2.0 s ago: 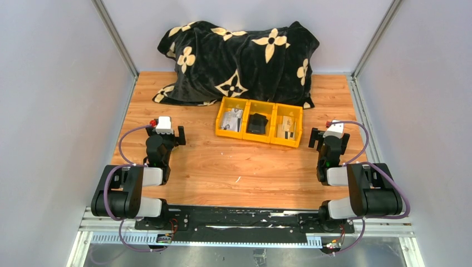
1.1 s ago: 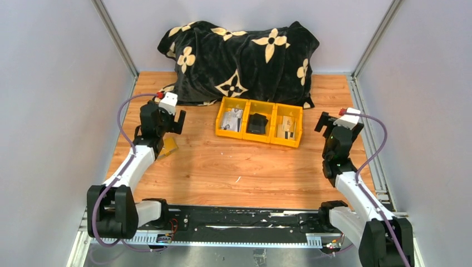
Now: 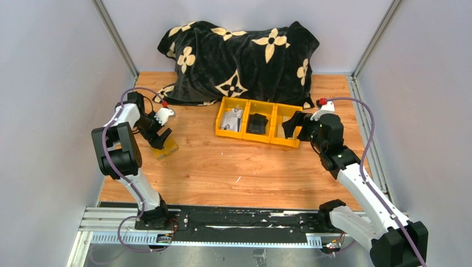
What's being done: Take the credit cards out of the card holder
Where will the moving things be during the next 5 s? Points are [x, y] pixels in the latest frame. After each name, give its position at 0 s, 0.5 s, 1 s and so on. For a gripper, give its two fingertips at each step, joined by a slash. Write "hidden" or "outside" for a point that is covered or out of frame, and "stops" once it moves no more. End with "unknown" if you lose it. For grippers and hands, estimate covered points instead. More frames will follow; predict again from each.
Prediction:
yellow card holder: [164, 148] [170, 151] [177, 155] [183, 158] hidden hidden hidden hidden [220, 170] [217, 171] [216, 169]
robot's left gripper: [152, 135]/[163, 147] [162, 141]/[170, 154] [185, 146]/[192, 158] [161, 119]/[175, 130] [127, 130]/[146, 135] [128, 135]/[147, 140] [151, 135]/[167, 143] [161, 136]/[177, 144] [164, 138]/[180, 147] [165, 139]/[180, 148] [173, 143]/[187, 153]
robot's right gripper: [283, 123]/[302, 125] [269, 123]/[288, 121] [254, 135]/[273, 129] [214, 159]/[231, 145] [170, 165]/[183, 147] [175, 169]/[182, 155] [203, 180]/[210, 164] [211, 175]/[223, 160] [223, 170]/[232, 165] [223, 168]/[230, 165] [221, 166]/[221, 166]

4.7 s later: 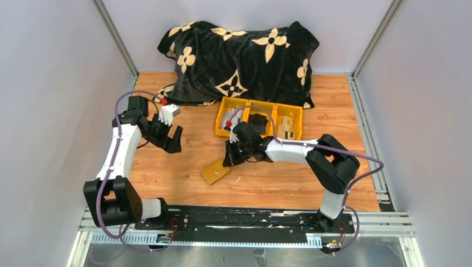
yellow card holder: [215, 172] [216, 167] [214, 162] [213, 158] [213, 153] [213, 149] [212, 145] [212, 147] [211, 149] [211, 149] [205, 138]
robot's left gripper: [167, 140]/[182, 149] [180, 145]/[191, 156] [196, 145]/[202, 160] [205, 151]/[208, 167] [209, 159]/[209, 162] [208, 151]/[208, 154] [207, 152]/[207, 155] [207, 153]/[208, 157] [209, 152]/[208, 167] [209, 159]/[208, 163] [204, 150]/[205, 154]
robot's right gripper: [224, 165]/[224, 165] [218, 162]/[218, 162] [212, 154]/[212, 154] [214, 153]/[214, 153] [219, 148]/[219, 148] [221, 144]/[225, 130] [219, 138]/[225, 125] [216, 145]/[215, 141] [218, 150]/[217, 147] [213, 148]/[211, 145] [209, 118]/[219, 110]

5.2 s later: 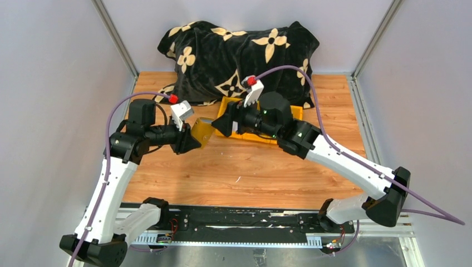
yellow card holder: [202, 131] [196, 124] [195, 123] [195, 123] [192, 122] [196, 124] [200, 125] [198, 124] [197, 114] [194, 114] [192, 115]
robot's left gripper: [199, 140]/[202, 144] [194, 133]/[197, 136] [193, 133]/[197, 136] [193, 132]/[196, 135] [190, 130]/[193, 133] [194, 132]/[198, 135] [200, 135]/[202, 140] [201, 135]/[203, 139] [203, 126]/[204, 130] stops
robot's right gripper: [212, 123]/[227, 116] [199, 129]/[210, 126] [193, 132]/[205, 128] [197, 127]/[200, 126] [204, 128]/[204, 128] [205, 134]/[222, 128] [200, 151]/[207, 137] [215, 153]/[222, 138] [211, 138]/[219, 120] [204, 138]/[208, 119] [208, 140]/[210, 116]

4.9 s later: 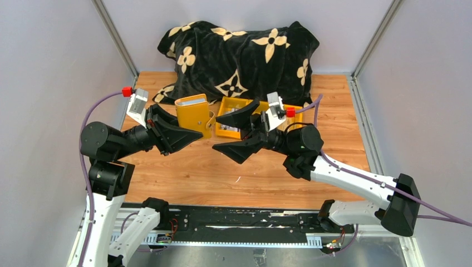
yellow card holder: [193, 117] [190, 112] [190, 115] [190, 118] [197, 127] [216, 139] [221, 155] [222, 162] [218, 156] [215, 149] [214, 157]
robot's left gripper: [201, 128]/[202, 133] [199, 126]/[200, 131] [199, 128]/[199, 132] [198, 131]/[198, 136] [197, 129]/[199, 138] [193, 133]/[203, 156] [194, 140]/[202, 165] [196, 139]/[203, 167] [200, 135]/[207, 161] [202, 136]/[207, 161] [203, 135]/[207, 150]
robot's right gripper: [213, 145]/[214, 120] [198, 134]/[200, 112] [205, 118]/[207, 98] [211, 102]/[211, 99] [214, 103]/[214, 103] [209, 115]/[209, 115] [205, 143]/[205, 143] [206, 144]/[206, 144] [206, 137]/[206, 137] [205, 131]/[205, 131] [203, 132]/[203, 132]

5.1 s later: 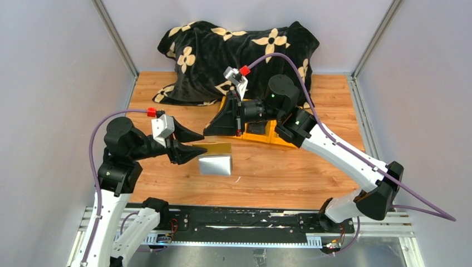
yellow card holder: [214, 159] [214, 158] [212, 157] [208, 149] [206, 147] [209, 139] [209, 134] stops
robot's left gripper: [205, 137]/[207, 150] [207, 151]/[207, 151] [206, 153]/[206, 153] [206, 143]/[206, 158] [205, 144]/[205, 144] [208, 134]/[208, 134] stops
robot's right gripper: [203, 132]/[203, 132] [210, 139]/[208, 126] [223, 148]/[220, 136] [211, 141]/[211, 141] [209, 139]/[209, 139] [226, 161]/[220, 148] [224, 163]/[221, 147] [219, 150]/[218, 135] [228, 166]/[224, 146] [225, 154]/[224, 142] [213, 143]/[211, 128]

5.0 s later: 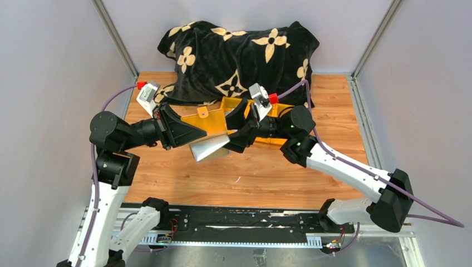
yellow card holder: [207, 133] [207, 138] [210, 134] [207, 137] [204, 136] [206, 138] [204, 148] [204, 148] [205, 137] [206, 133] [206, 133]
robot's left gripper: [206, 132]/[206, 132] [206, 133]/[206, 136] [197, 125]/[200, 146] [197, 125]/[200, 130] [203, 129]/[203, 129] [204, 130]/[204, 130] [204, 143]/[204, 143] [201, 141]/[205, 162] [203, 142]/[206, 156] [202, 143]/[204, 145] [203, 146]/[204, 149]
robot's right gripper: [212, 143]/[210, 128] [209, 136]/[209, 136] [213, 128]/[213, 128] [209, 132]/[209, 132] [208, 137]/[206, 134] [212, 146]/[209, 141] [206, 146]/[205, 144] [208, 145]/[208, 145] [212, 131]/[212, 131] [216, 132]/[214, 126] [213, 133]/[214, 126]

